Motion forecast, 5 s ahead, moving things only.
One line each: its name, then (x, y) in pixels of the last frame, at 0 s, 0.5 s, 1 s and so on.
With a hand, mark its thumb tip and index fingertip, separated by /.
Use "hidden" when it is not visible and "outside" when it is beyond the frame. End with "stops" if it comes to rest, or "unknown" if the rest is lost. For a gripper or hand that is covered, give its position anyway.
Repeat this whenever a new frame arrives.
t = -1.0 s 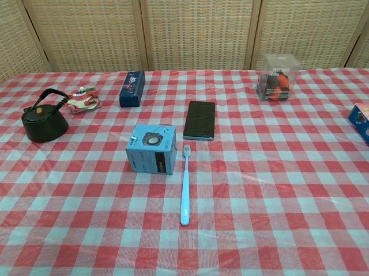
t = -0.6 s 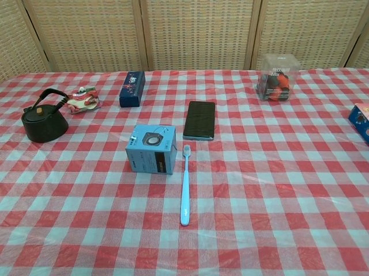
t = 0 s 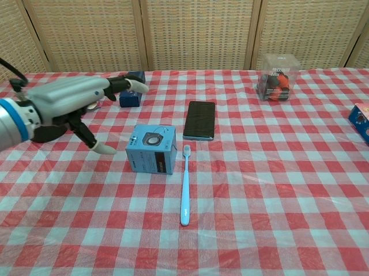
light blue speaker box: (152, 149) (154, 148) (149, 139) (137, 163) (139, 174) (147, 164) (147, 164) (147, 164) (139, 153) (135, 161) (136, 168)
five-fingered robot hand: (115, 152)/(148, 90) (138, 156)/(160, 125) (133, 145)/(142, 121) (119, 160)/(134, 141) (122, 167)/(151, 136) (131, 144)/(167, 91) (124, 179)/(167, 120) (132, 181)/(164, 130) (125, 160)/(150, 126) (120, 160)/(145, 135) (121, 163)/(151, 141)

